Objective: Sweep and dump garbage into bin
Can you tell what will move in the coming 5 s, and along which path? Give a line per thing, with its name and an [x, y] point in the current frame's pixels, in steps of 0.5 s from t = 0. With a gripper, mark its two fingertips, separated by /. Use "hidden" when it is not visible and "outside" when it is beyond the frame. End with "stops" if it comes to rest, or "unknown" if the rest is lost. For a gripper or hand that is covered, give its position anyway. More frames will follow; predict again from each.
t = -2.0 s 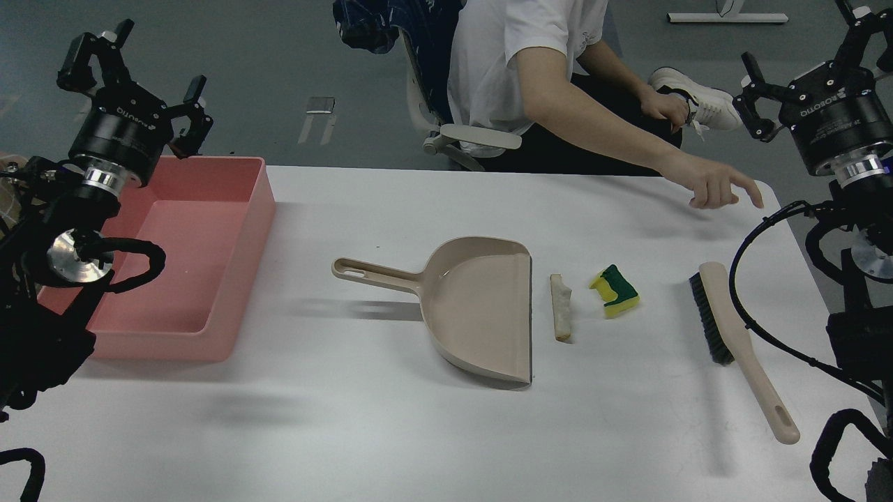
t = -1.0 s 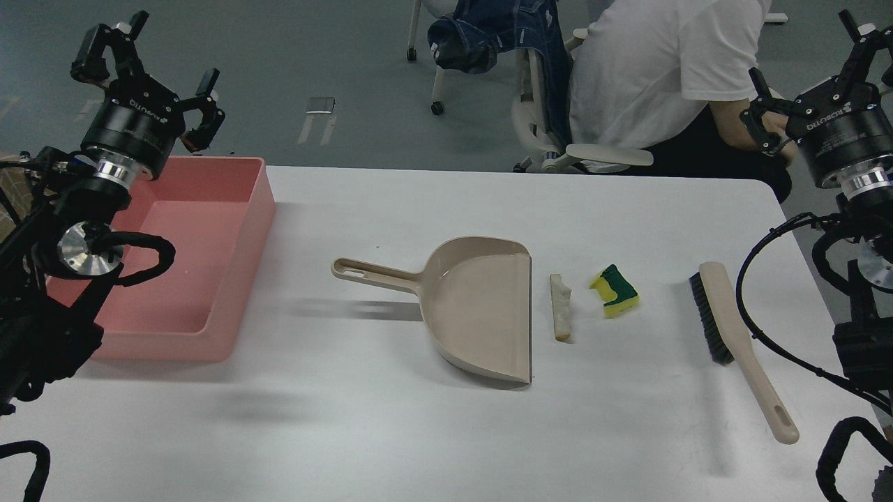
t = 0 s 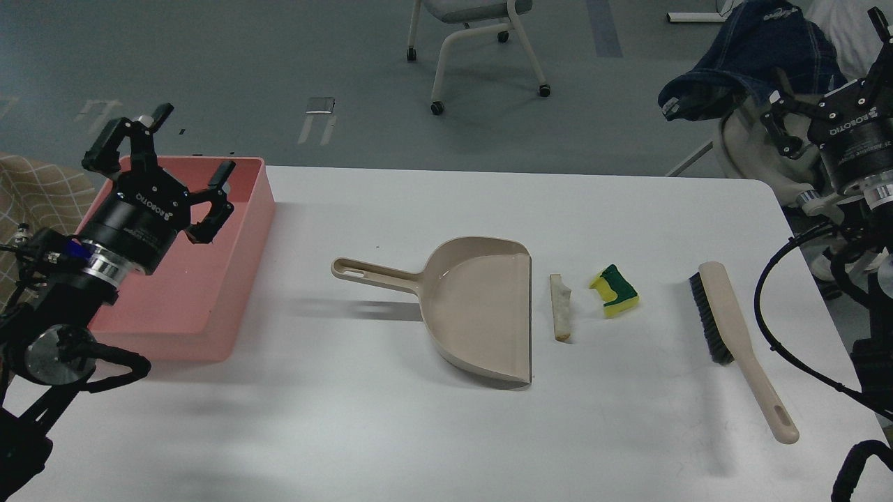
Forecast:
beige dustpan: [463, 303] [463, 303] [463, 303] [463, 303] [463, 303] [465, 294] [470, 266] [472, 255] [466, 257] [465, 265] [464, 269]
robot's left gripper: [171, 111]/[227, 160] [275, 228]/[308, 275] [333, 266]/[345, 308] [351, 249]/[357, 289] [370, 254]/[372, 278] [374, 255]/[375, 276] [378, 259]/[378, 263] [384, 251]/[384, 251] [370, 243]/[370, 243] [371, 250]/[371, 250] [373, 252]/[373, 252]
robot's right gripper: [874, 12]/[783, 65] [872, 34]/[783, 84] [885, 40]/[795, 89] outside/[810, 93] outside/[823, 95] outside/[822, 96] outside/[822, 96] outside/[845, 95] outside [892, 186]/outside [779, 311]/[807, 332]

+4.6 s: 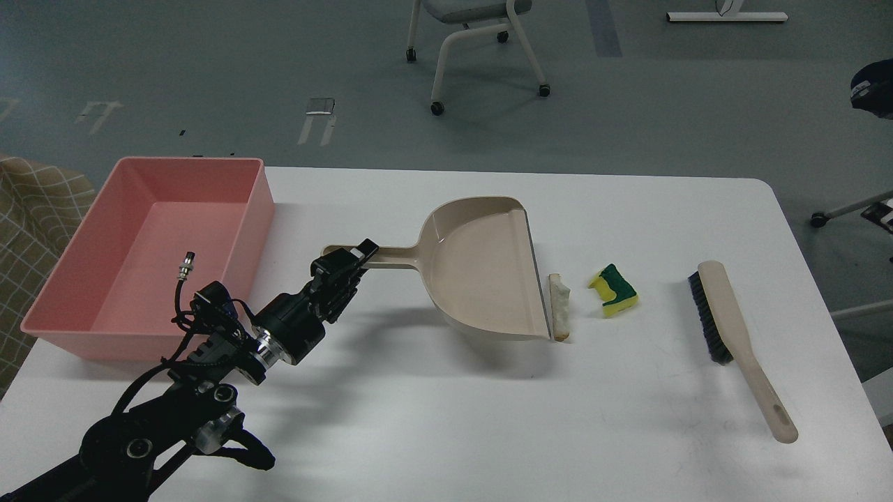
beige dustpan: [465, 266] [463, 270] [462, 273] [460, 276] [457, 283] [455, 302] [455, 300] [455, 294] [455, 281] [448, 240] [447, 224]
beige hand brush: [737, 342] [737, 342] [737, 342] [737, 342] [729, 338] [683, 323] [607, 314] [527, 286] [599, 266] [710, 308] [747, 332]
yellow-green sponge: [614, 291] [614, 291] [614, 291] [614, 291] [614, 291] [605, 288] [556, 279] [467, 279] [457, 265] [448, 224] [447, 207]
piece of bread: [561, 307] [561, 307] [561, 307] [561, 307] [561, 307] [560, 307] [544, 308] [492, 315] [487, 304] [483, 265] [483, 249]
robot's left gripper: [372, 251]/[372, 251] [372, 254]/[372, 254] [370, 259]/[370, 259] [370, 259]/[370, 259] [366, 259]/[366, 259] [368, 282]/[368, 282] [366, 282]/[366, 282] [367, 274]/[367, 274] [366, 265]/[366, 265] [357, 229]/[357, 229] [355, 210]/[355, 210]
robot's right gripper: [836, 240]/[859, 267] [773, 334]/[802, 354] [736, 358]/[765, 374] [730, 372]/[739, 377] [737, 367]/[737, 367] [694, 360]/[694, 360] [589, 357]/[589, 357] [515, 325]/[515, 325] [615, 294]/[615, 294] [710, 340]/[710, 340] [748, 362]/[751, 364]

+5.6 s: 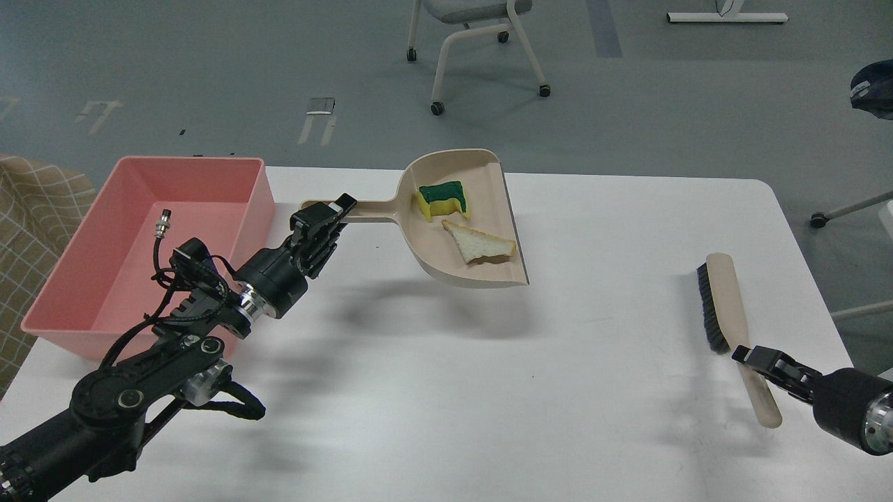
beige dustpan: [442, 218] [417, 195] [382, 167] [331, 143] [219, 151] [139, 176] [87, 163] [70, 159] [91, 128] [237, 85] [448, 158]
yellow-green sponge: [442, 201] [416, 179] [381, 154] [330, 133] [220, 145] [148, 174] [139, 179] [190, 222] [227, 247] [230, 237] [230, 237]
piece of bread: [479, 243] [454, 220] [423, 193] [375, 169] [268, 177] [188, 212] [157, 215] [190, 242] [211, 257] [204, 250] [204, 250]
robot's left gripper: [350, 205]/[350, 205] [332, 194]/[332, 194] [305, 165]/[305, 165] [225, 154]/[225, 154] [109, 180]/[109, 180] [7, 201]/[7, 201] outside outside outside [92, 22]/[92, 22] [377, 146]/[377, 146]
robot's right gripper: [731, 349]/[757, 369] [759, 301]/[793, 334] [812, 122]/[800, 174] [776, 82]/[724, 136] [770, 91]/[720, 145] [772, 106]/[724, 159] [781, 96]/[731, 151] [782, 106]/[733, 160] [790, 111]/[738, 164] [812, 62]/[751, 118] [848, 52]/[780, 107]

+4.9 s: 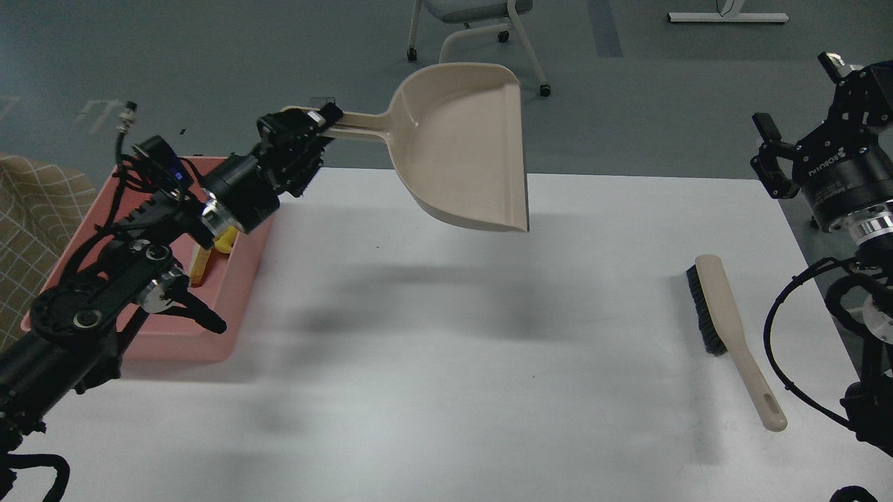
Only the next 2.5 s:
beige dustpan: [441, 142] [485, 238] [483, 274] stops
robot's left gripper: [348, 124]/[348, 124] [414, 216]/[414, 216] [404, 228]/[395, 250] [382, 216]/[370, 248] [340, 166]/[331, 201] outside/[241, 60]
robot's right gripper: [833, 53]/[767, 109] [859, 61]/[789, 115] [853, 68]/[785, 122] [880, 70]/[808, 124] [875, 79]/[804, 132] [888, 49]/[809, 106]

